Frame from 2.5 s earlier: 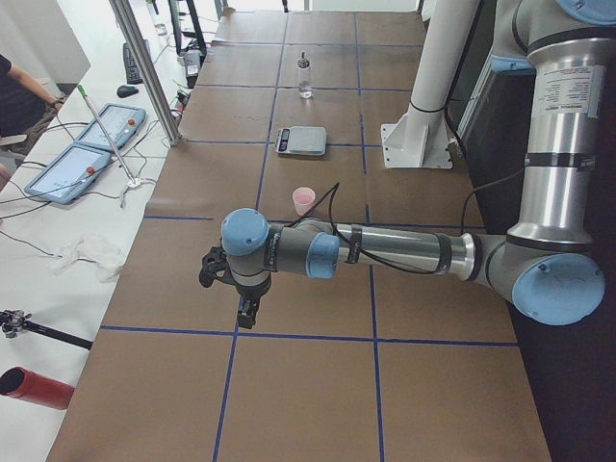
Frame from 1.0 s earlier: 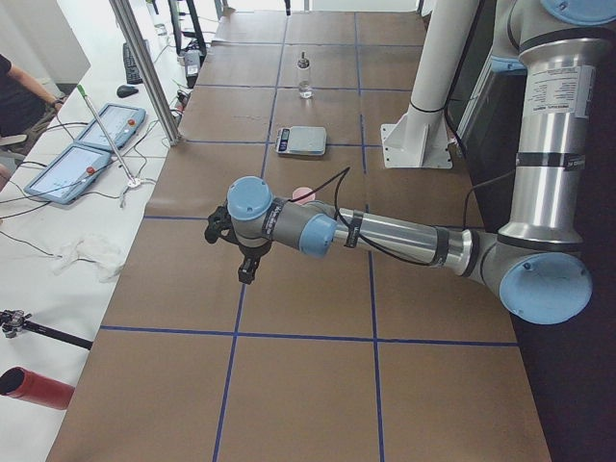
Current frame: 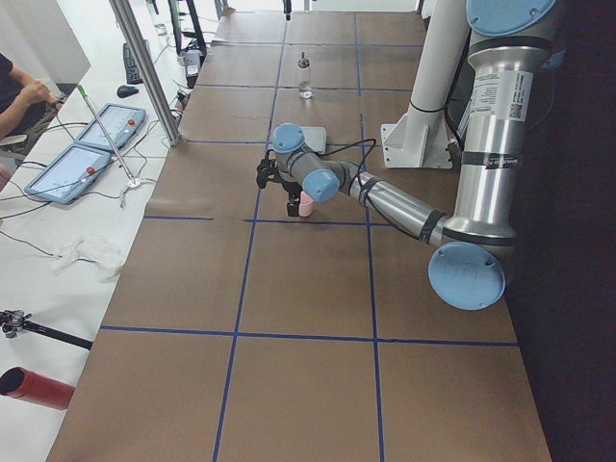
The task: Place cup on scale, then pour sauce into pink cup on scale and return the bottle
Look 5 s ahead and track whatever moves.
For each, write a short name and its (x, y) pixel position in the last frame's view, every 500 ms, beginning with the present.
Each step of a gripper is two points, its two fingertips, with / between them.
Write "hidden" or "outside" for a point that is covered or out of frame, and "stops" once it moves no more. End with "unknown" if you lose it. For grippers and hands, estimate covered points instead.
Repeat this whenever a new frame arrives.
pink cup: (303, 201) (303, 201) (303, 201) (301, 190) (297, 169) (298, 152) (303, 138) (307, 126) (304, 127) stops
robot's left gripper: (296, 215)/(301, 191) (297, 217)/(301, 196) (304, 217)/(308, 198) (307, 211)/(308, 207) (302, 189)/(302, 188) (301, 141)/(301, 140) (307, 131)/(307, 130) (309, 131)/(309, 130) (307, 133)/(307, 132) (306, 132)/(305, 128) (313, 129)/(312, 110)

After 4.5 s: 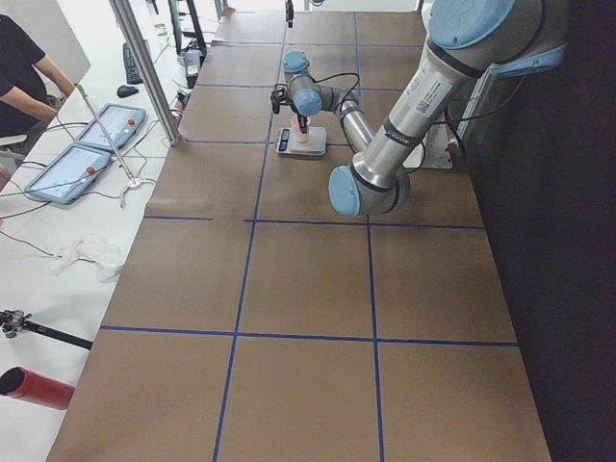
robot's left gripper: (306, 132)/(306, 127) (313, 129)/(313, 109) (308, 129)/(307, 108) (302, 130)/(301, 109) (294, 136)/(294, 115) (290, 143)/(292, 122) (285, 150)/(289, 129) stops
robot's right gripper: (293, 31)/(291, 25) (297, 33)/(295, 29) (308, 50)/(305, 47) (323, 62)/(320, 57) (330, 79)/(327, 70) (331, 82)/(330, 73) (325, 82)/(325, 72) (322, 83)/(322, 73) (317, 84)/(318, 74) (313, 87)/(314, 76) (310, 86)/(312, 75)

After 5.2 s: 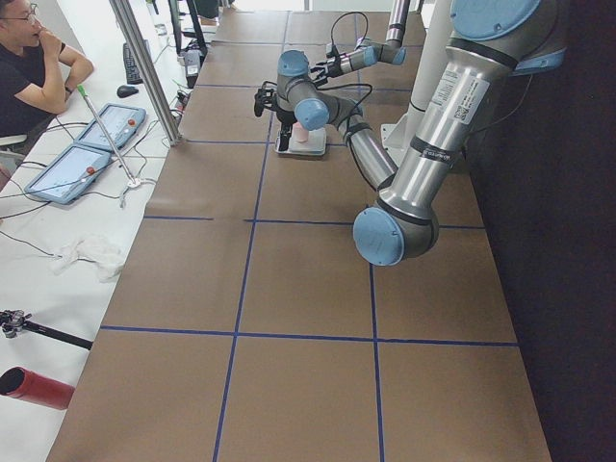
robot's left gripper: (285, 149)/(289, 129) (286, 150)/(290, 129) (286, 150)/(290, 130) (286, 149)/(290, 128) (288, 148)/(292, 127) (290, 145)/(293, 124) (291, 145)/(294, 124) (289, 146)/(293, 125) (275, 160)/(284, 140) (269, 164)/(279, 144) (268, 165)/(278, 145)
robot's right gripper: (309, 85)/(310, 74) (307, 87)/(309, 76) (305, 88)/(307, 77) (304, 88)/(305, 76) (302, 89)/(303, 79) (299, 86)/(299, 78) (296, 80)/(296, 74) (295, 80)/(295, 72) (294, 84)/(294, 73) (296, 88)/(294, 75) (297, 88)/(295, 73)

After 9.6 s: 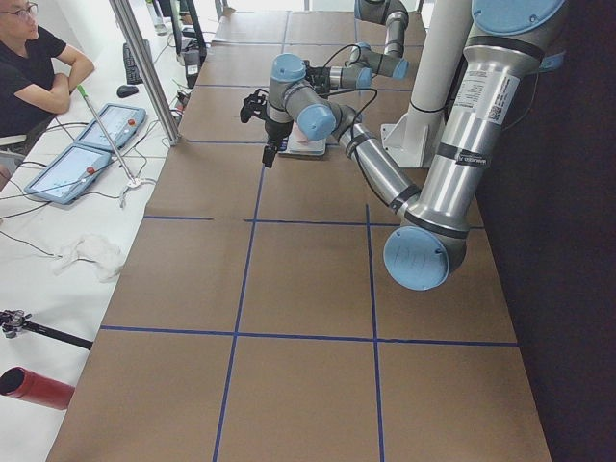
robot's right gripper: (290, 82)/(286, 71) (291, 85)/(288, 72) (293, 91)/(290, 76) (296, 98)/(294, 84) (295, 89)/(295, 78) (299, 82)/(300, 75) stops

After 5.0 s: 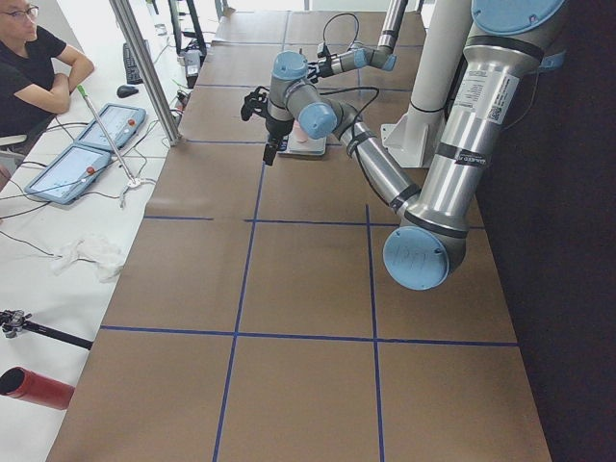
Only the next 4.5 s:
robot's left gripper: (270, 164)/(279, 144) (270, 164)/(279, 143) (272, 160)/(281, 139) (273, 159)/(282, 138) (274, 159)/(283, 138) (273, 161)/(282, 140) (272, 163)/(281, 143) (251, 179)/(264, 159) (222, 231)/(238, 207) (208, 321)/(228, 290)
robot's right gripper: (300, 84)/(302, 73) (306, 84)/(307, 73) (317, 84)/(317, 74) (329, 80)/(327, 71) (331, 66)/(329, 58) (325, 60)/(323, 52) (309, 49)/(307, 41) (286, 30)/(285, 22) (287, 10)/(286, 5) (295, 7)/(291, 2)

